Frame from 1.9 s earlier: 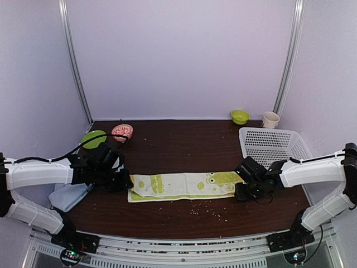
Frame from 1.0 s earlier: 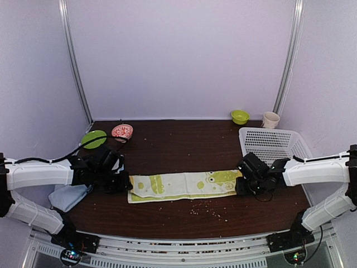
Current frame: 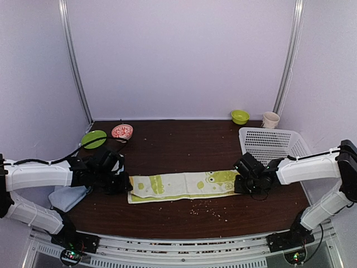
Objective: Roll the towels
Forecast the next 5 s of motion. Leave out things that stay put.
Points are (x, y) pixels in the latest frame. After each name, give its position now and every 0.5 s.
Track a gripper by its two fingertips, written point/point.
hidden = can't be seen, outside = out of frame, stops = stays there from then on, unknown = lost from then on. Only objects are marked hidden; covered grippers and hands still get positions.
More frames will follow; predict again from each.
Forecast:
green and white patterned towel: (185, 186) (185, 186) (185, 186) (185, 186) (184, 186) (178, 189) (172, 191) (172, 191) (172, 191) (174, 191) (176, 192)
robot's left gripper: (132, 188)/(132, 188) (132, 189)/(133, 189) (132, 189)/(133, 189) (132, 189)/(132, 189) (129, 188)/(129, 188) (115, 192)/(116, 192) (112, 197)/(113, 196) (112, 197)/(113, 197) (113, 197)/(113, 197) (114, 194)/(114, 194) (115, 193)/(115, 193)
robot's right gripper: (240, 187)/(240, 187) (241, 183)/(241, 183) (237, 186)/(244, 187) (236, 186)/(238, 187) (232, 188)/(238, 188) (225, 180)/(235, 181) (225, 185)/(235, 186) (227, 190)/(233, 191) (229, 190)/(229, 190) (232, 184)/(232, 184) (235, 183)/(235, 183)

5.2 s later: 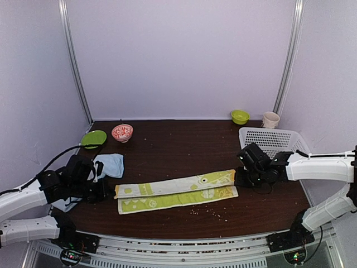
green and white patterned towel: (177, 193) (177, 194) (178, 194) (178, 194) (178, 194) (179, 192) (178, 190) (177, 188) (179, 187) (184, 190) (181, 192)
robot's left gripper: (114, 193)/(115, 193) (117, 202)/(117, 202) (118, 208)/(118, 208) (107, 204)/(122, 200) (132, 192)/(133, 192) (131, 192)/(132, 192) (131, 182)/(132, 182) (130, 182)/(136, 181) (133, 190)/(134, 190) (139, 196)/(139, 196) (133, 199)/(133, 199)
robot's right gripper: (238, 180)/(238, 180) (239, 186)/(239, 186) (238, 193)/(238, 193) (231, 189)/(244, 189) (219, 174)/(226, 175) (224, 176)/(229, 177) (226, 180)/(235, 182) (225, 185)/(233, 185) (229, 190)/(236, 191) (235, 184)/(246, 187) (238, 186)/(247, 192)

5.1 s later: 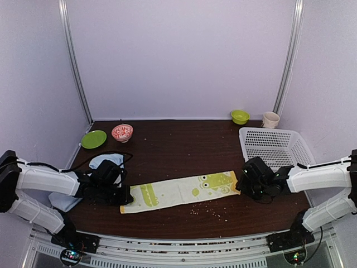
green and white patterned towel: (180, 192) (178, 193) (178, 193) (178, 192) (178, 192) (178, 192) (178, 192) (178, 192) (183, 193) (195, 188) (189, 190)
white plastic basket: (276, 151) (276, 151) (276, 151) (272, 148) (266, 141) stops
robot's left gripper: (132, 200)/(132, 200) (129, 202)/(129, 202) (128, 202)/(128, 202) (130, 199)/(130, 199) (130, 198)/(131, 198) (131, 198)/(131, 198) (130, 198)/(131, 198) (129, 200)/(129, 199) (131, 200)/(131, 200) (140, 194)/(143, 194) (139, 191)/(142, 191)
robot's right gripper: (237, 185)/(246, 190) (238, 181)/(249, 185) (258, 181)/(263, 182) (263, 176)/(267, 177) (262, 160)/(266, 162) (246, 173)/(256, 176) (231, 188)/(241, 191) (229, 192)/(231, 193) (244, 183)/(244, 183) (252, 171)/(252, 171) (225, 169)/(225, 169)

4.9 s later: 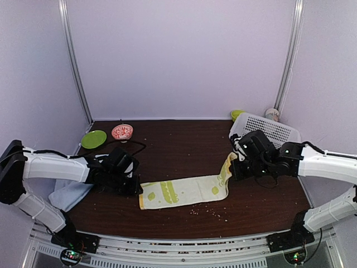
green and white patterned towel: (190, 189) (180, 192) (175, 193) (172, 192) (171, 193) (170, 194) stops
robot's left gripper: (140, 192)/(142, 192) (126, 187)/(129, 186) (123, 191)/(125, 190) (122, 192)/(125, 192) (121, 193)/(124, 193) (121, 194)/(124, 194) (127, 189)/(131, 188) (148, 191)/(148, 191) (145, 189)/(145, 189) (141, 178)/(150, 178) (146, 199)/(147, 199)
robot's right gripper: (230, 169)/(230, 169) (192, 178)/(193, 178) (177, 182)/(177, 182) (167, 176)/(167, 176) (161, 185)/(161, 185) (146, 194)/(156, 189) (178, 178)/(188, 176) (186, 192)/(192, 191) (192, 204)/(199, 202) (182, 171)/(188, 170) (188, 178)/(192, 179)

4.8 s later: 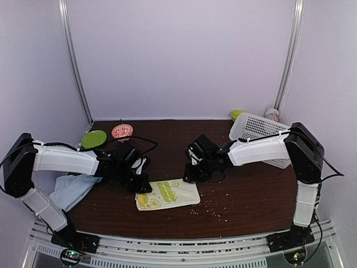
green and white patterned towel: (167, 194) (167, 194) (166, 194) (166, 194) (167, 194) (179, 193) (191, 190) (195, 188) (194, 189) (191, 190) (189, 191)
robot's left gripper: (149, 190)/(151, 191) (146, 199)/(149, 199) (147, 182)/(157, 183) (144, 182)/(153, 183) (145, 182)/(153, 183) (148, 186)/(155, 187) (169, 180)/(175, 181) (175, 190)/(177, 190) (176, 193)/(177, 193) stops
robot's right gripper: (184, 179)/(188, 179) (188, 177)/(195, 178) (199, 190)/(207, 192) (195, 194)/(199, 196) (192, 195)/(196, 196) (206, 193)/(206, 193) (222, 182)/(222, 182) (220, 182)/(220, 182) (212, 184)/(212, 184) (206, 187)/(206, 187) (198, 194)/(199, 193)

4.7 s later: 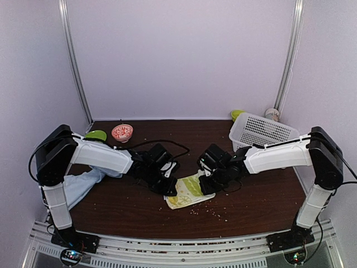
green and white patterned towel: (190, 190) (188, 191) (186, 192) (186, 192) (186, 192) (186, 192) (186, 192) (187, 192) (189, 190) (195, 186) (198, 185)
robot's left gripper: (176, 195)/(176, 195) (175, 196)/(176, 196) (183, 178)/(183, 178) (197, 178)/(197, 178) (197, 182)/(197, 182) (195, 179)/(195, 179) (195, 182)/(195, 182) (194, 182)/(195, 182) (194, 182)/(194, 182) (187, 182)/(188, 182) (183, 184)/(184, 184)
robot's right gripper: (202, 191)/(202, 191) (194, 195)/(199, 194) (191, 195)/(200, 193) (191, 194)/(200, 193) (192, 194)/(204, 193) (202, 191)/(206, 190) (200, 198)/(208, 196) (205, 188)/(215, 190) (203, 191)/(205, 192) (212, 183)/(212, 183) (215, 180)/(215, 180)

